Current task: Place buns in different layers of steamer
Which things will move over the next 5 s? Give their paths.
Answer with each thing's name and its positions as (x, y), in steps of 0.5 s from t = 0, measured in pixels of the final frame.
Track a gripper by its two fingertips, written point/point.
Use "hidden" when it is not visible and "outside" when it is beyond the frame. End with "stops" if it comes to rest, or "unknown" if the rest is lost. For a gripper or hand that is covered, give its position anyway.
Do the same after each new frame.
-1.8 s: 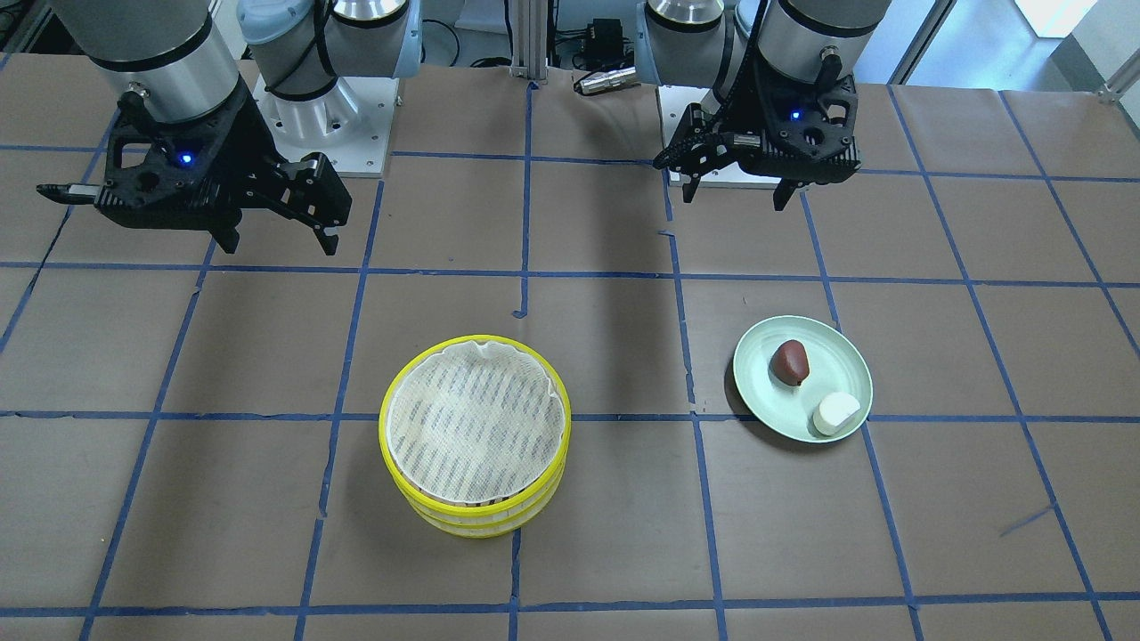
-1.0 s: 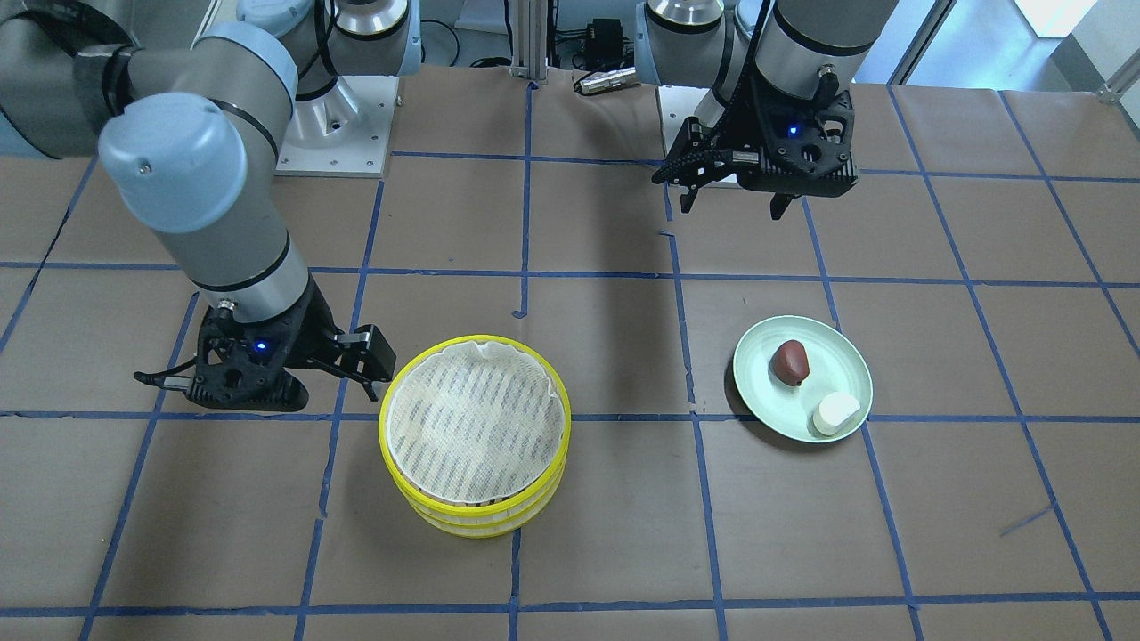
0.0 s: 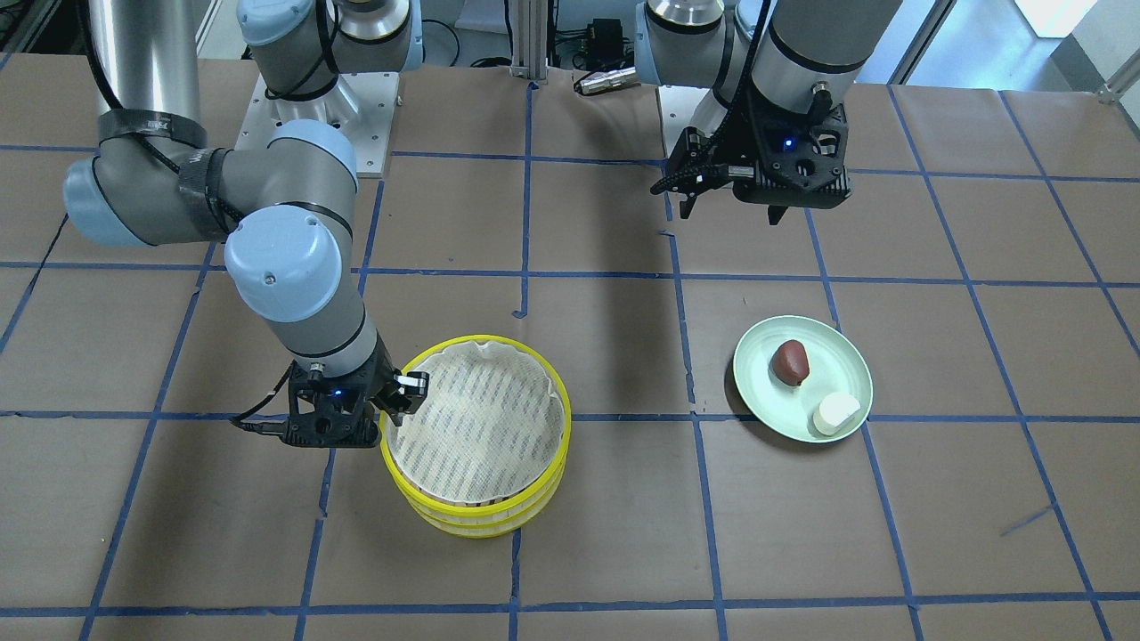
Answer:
yellow-rimmed steamer layer: (476, 429) (448, 412) (420, 394) (374, 383) (319, 377) (295, 376) (285, 376) (287, 376) (285, 372) (278, 362) (270, 352)
robot's left gripper: (766, 220)/(686, 215) (765, 221)/(685, 215) (773, 224)/(693, 219) (860, 271)/(786, 269) (896, 338)/(831, 336) (892, 375)/(834, 372) (873, 402)/(817, 398) (854, 409)/(798, 403) (856, 406)/(810, 402) (843, 406)/(828, 405) (828, 418)/(822, 418)
robot's right gripper: (401, 415)/(368, 415) (382, 413)/(376, 412) (355, 393)/(348, 393) (275, 377)/(268, 378) (202, 375)/(194, 375) (186, 373)/(178, 373) (188, 372)/(180, 372) (192, 371)/(185, 371) (191, 371)/(184, 372) (189, 372)/(181, 372) (168, 349)/(160, 349)

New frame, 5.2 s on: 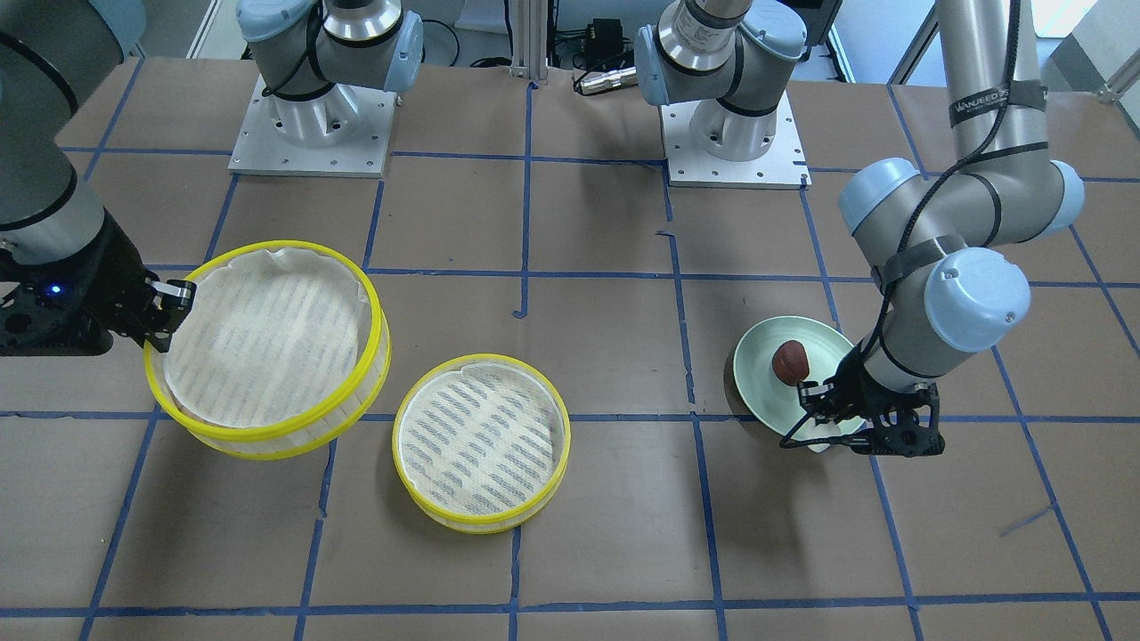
yellow-rimmed steamer layer: (267, 349) (251, 339) (240, 334) (239, 336) (256, 343) (306, 354) (370, 368) (434, 382) (458, 390) (461, 394) (464, 399)
white bun: (825, 433) (653, 417) (545, 408) hidden (479, 390) hidden hidden hidden hidden hidden hidden
robot's left gripper: (793, 428)/(786, 428) (610, 426)/(603, 427) (521, 412)/(511, 413) (535, 426)/(490, 431) (625, 433)/(564, 444) (765, 411)/(703, 424) (814, 388)/(757, 395) (815, 369)/(763, 374) (806, 363)/(762, 367) (790, 367)/(780, 368) (806, 369)/(801, 369)
robot's right gripper: (162, 336)/(154, 336) (142, 328)/(134, 328) (136, 332)/(128, 332) (136, 334)/(128, 334) (160, 337)/(152, 337) (270, 353)/(263, 352) (351, 372)/(345, 371) (363, 369)/(356, 369) stops

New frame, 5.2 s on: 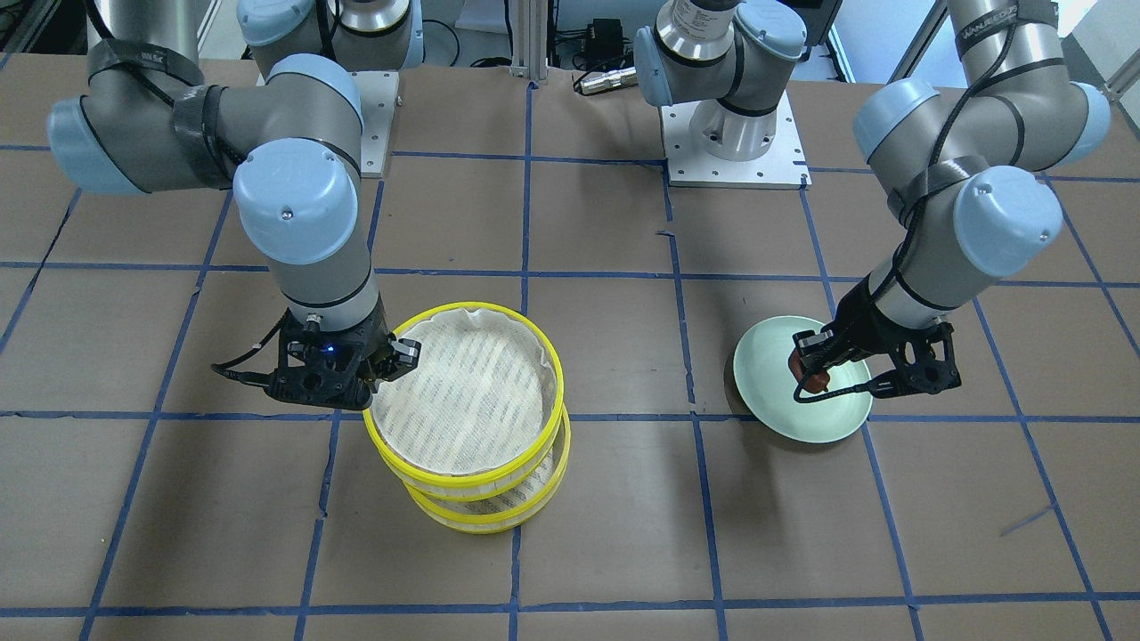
yellow-rimmed steamer layer: (465, 401) (469, 410) (472, 420) stops
brown bun: (810, 372) (780, 371) (749, 371) (736, 370) stops
robot's left gripper: (808, 370)/(803, 371) (757, 370)/(751, 371) (740, 370)/(734, 371) stops
robot's right gripper: (373, 383)/(367, 382) (382, 394)/(375, 394) (385, 401)/(379, 400) (387, 405)/(381, 404) (395, 407)/(389, 406) (395, 406)/(388, 405) (385, 404)/(379, 403) stops

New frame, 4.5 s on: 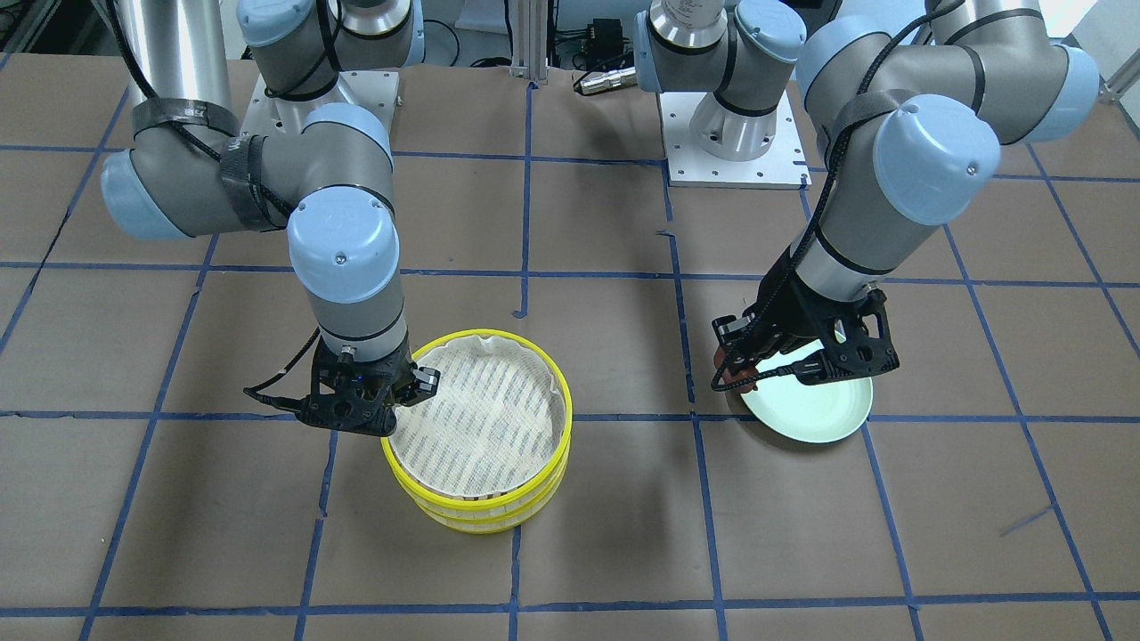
brown bun: (736, 370) (735, 369) (707, 368) (634, 370) (563, 382) (492, 394) (461, 402) (464, 413) stops
robot's left gripper: (738, 367)/(732, 368) (738, 367)/(732, 368) (726, 371)/(721, 371) (606, 353)/(600, 354) (498, 369)/(489, 371) (500, 389)/(461, 396) (517, 380)/(449, 389) (537, 371)/(464, 379) (700, 294)/(623, 297) (819, 213)/(737, 219) (817, 222)/(734, 224)
robot's right gripper: (389, 406)/(382, 404) (392, 405)/(379, 404) (367, 376)/(305, 369) (316, 268)/(228, 260) (303, 234)/(212, 228) (307, 230)/(217, 225) (306, 230)/(215, 225) (305, 230)/(213, 225) (307, 229)/(215, 224) (304, 230)/(212, 225) (302, 238)/(209, 233)

